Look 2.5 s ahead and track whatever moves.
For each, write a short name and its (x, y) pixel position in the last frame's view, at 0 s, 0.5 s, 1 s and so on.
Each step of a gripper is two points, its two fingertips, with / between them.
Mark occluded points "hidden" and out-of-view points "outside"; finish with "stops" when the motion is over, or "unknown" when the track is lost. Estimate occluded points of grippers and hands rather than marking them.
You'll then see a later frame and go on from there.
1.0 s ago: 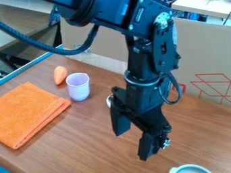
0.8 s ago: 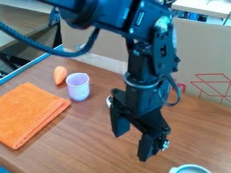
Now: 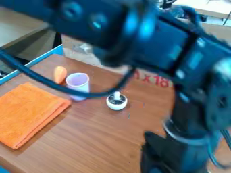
patterned can with pale rim: hidden (191, 171) (191, 171) (204, 153) (207, 129) (205, 126)
black robot gripper: outside outside outside outside (176, 148)/(204, 163) (170, 144)/(196, 158)

